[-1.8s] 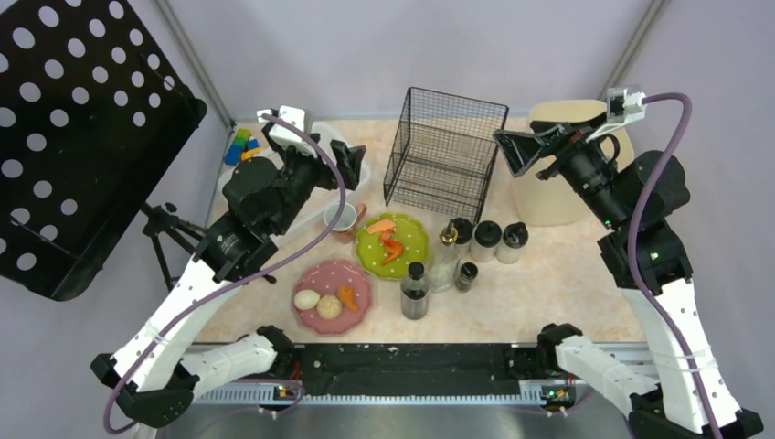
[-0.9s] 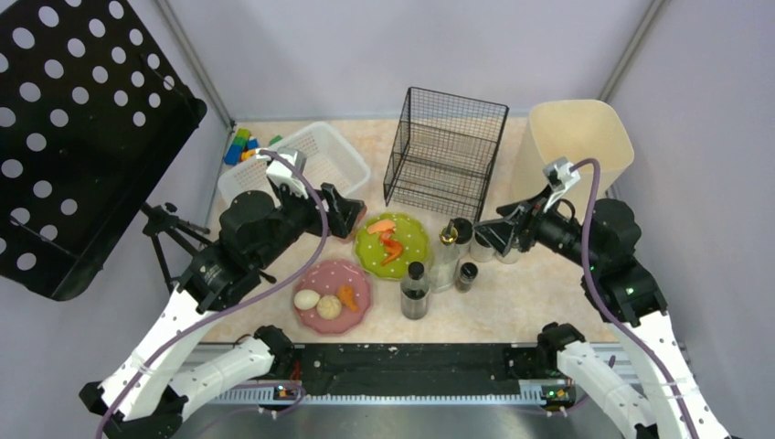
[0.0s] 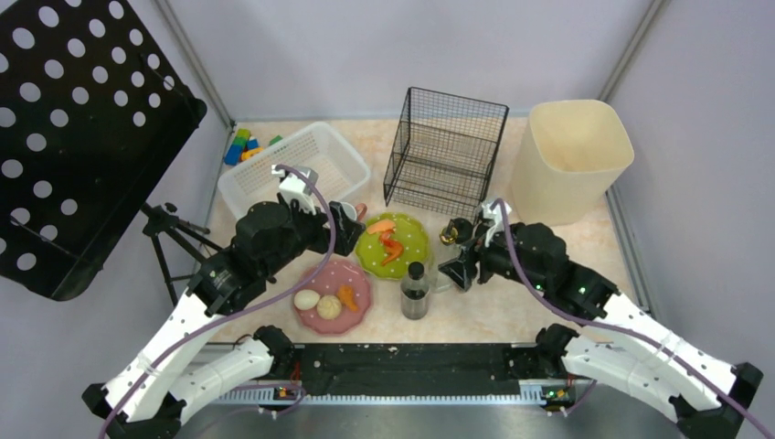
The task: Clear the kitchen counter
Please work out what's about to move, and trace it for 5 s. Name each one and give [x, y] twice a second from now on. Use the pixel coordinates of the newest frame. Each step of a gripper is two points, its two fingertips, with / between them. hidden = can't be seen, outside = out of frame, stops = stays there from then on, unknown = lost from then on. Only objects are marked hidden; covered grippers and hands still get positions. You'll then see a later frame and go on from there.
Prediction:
clear glass bottle with gold spout: [443, 261] [443, 261] [443, 261] [443, 261] [443, 262] [443, 263] [445, 255] [447, 237] [448, 209] [446, 169] [451, 107]
robot's left gripper: [329, 216]/[363, 225] [328, 217]/[363, 226] [328, 218]/[363, 227] [328, 219]/[363, 228] [323, 220]/[357, 229] [266, 222]/[301, 229] [267, 230]/[300, 240] [270, 230]/[303, 242] [272, 231]/[305, 243] [276, 231]/[310, 243] [279, 231]/[312, 243]
robot's right gripper: [439, 265]/[458, 248] [438, 249]/[462, 232] [435, 248]/[457, 232] [435, 247]/[452, 233] [438, 239]/[447, 231] [438, 238]/[447, 230] [440, 232]/[449, 224] [442, 213]/[452, 204] [443, 181]/[454, 172] [436, 141]/[450, 133] [451, 52]/[466, 47]

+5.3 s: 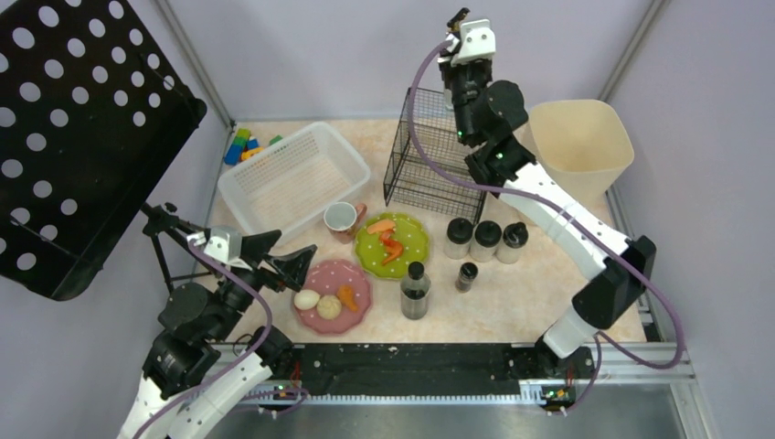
clear glass bottle with gold spout: [455, 69] [451, 75] [438, 86] [426, 98] [424, 118] [426, 122] stops
robot's right gripper: [450, 33]/[465, 30] [449, 29]/[463, 28] [437, 42]/[449, 41] [424, 60]/[435, 59] [420, 76]/[431, 75] [423, 85]/[433, 85] [415, 85]/[443, 84] [430, 82]/[465, 81] [460, 145]/[492, 136] [456, 231]/[476, 213] [438, 288]/[450, 265]

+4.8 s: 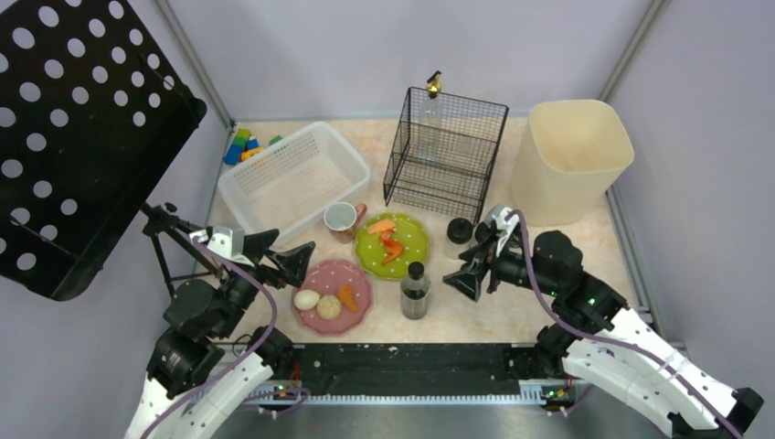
dark sauce bottle with black cap: [414, 292] [414, 292] [414, 292] [414, 292] [414, 292] [412, 290] [417, 289] [419, 240] [442, 162] [470, 107] [476, 90]
robot's right gripper: [444, 277]/[458, 256] [424, 299]/[436, 272] [410, 284]/[425, 257] [408, 285]/[420, 263] [406, 281]/[416, 262] [404, 274]/[410, 263] [406, 274]/[412, 264] [411, 224]/[420, 213] [420, 134]/[434, 128] [474, 65]/[488, 64] [478, 50]/[492, 50]

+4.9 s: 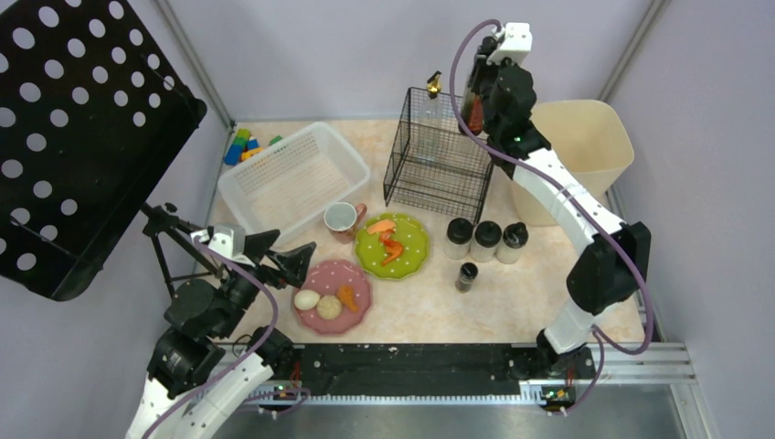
dark sauce bottle with black cap: [477, 91] [472, 87] [466, 112] [460, 129] stops
robot's right gripper: [479, 54]/[492, 55] [475, 45]/[488, 46] [468, 84]/[480, 85] [461, 97]/[472, 97] [458, 104]/[469, 104] [451, 97]/[480, 98] [480, 92]/[514, 94] [496, 161]/[528, 163] [507, 204]/[538, 211] [507, 211]/[538, 222] [503, 224]/[534, 236]

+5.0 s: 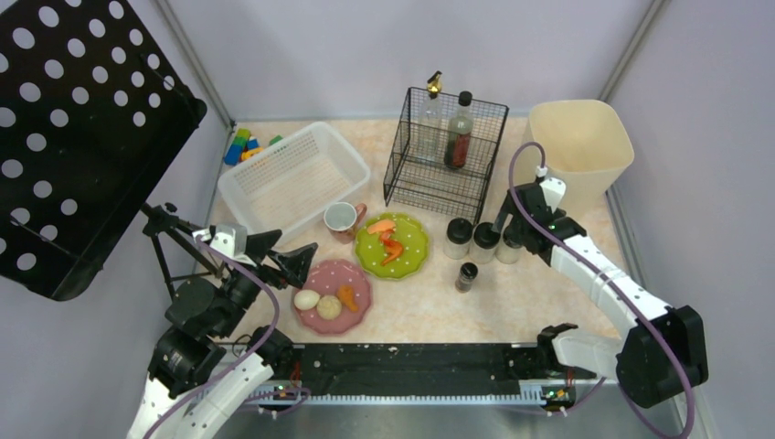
white spice jar with black spout lid: [512, 243] [512, 243] [512, 230] [516, 206] [510, 179] [479, 148] [458, 145] [440, 153] [421, 153] [413, 158] [411, 160]
robot's right gripper: [503, 224]/[534, 236] [502, 230]/[529, 241] [503, 231]/[525, 239] [511, 217]/[534, 223] [513, 162]/[538, 168] [472, 136]/[496, 139] [451, 135]/[473, 138] [432, 147]/[452, 150] [411, 144]/[431, 148] [404, 148]/[424, 150] [398, 137]/[425, 141]

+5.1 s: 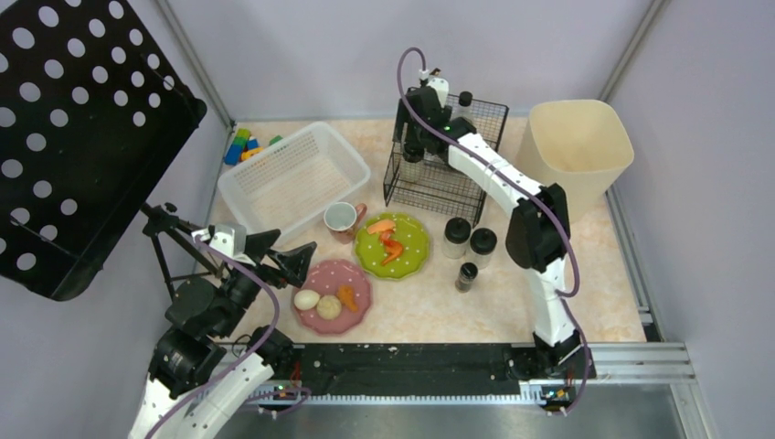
glass shaker jar with flat black lid: [481, 247] [481, 247] [481, 247] [481, 247] [481, 247] [481, 247] [480, 247] [485, 229] [489, 212] [470, 175] [455, 150]
robot's right gripper: [398, 134]/[426, 138] [424, 138]/[455, 141] [473, 193]/[507, 193] [473, 235]/[508, 232] [467, 242]/[501, 237] [468, 239]/[501, 236] [468, 243]/[495, 239] [470, 243]/[493, 239] [484, 216]/[509, 213] [469, 158]/[495, 156] [444, 138]/[469, 138]

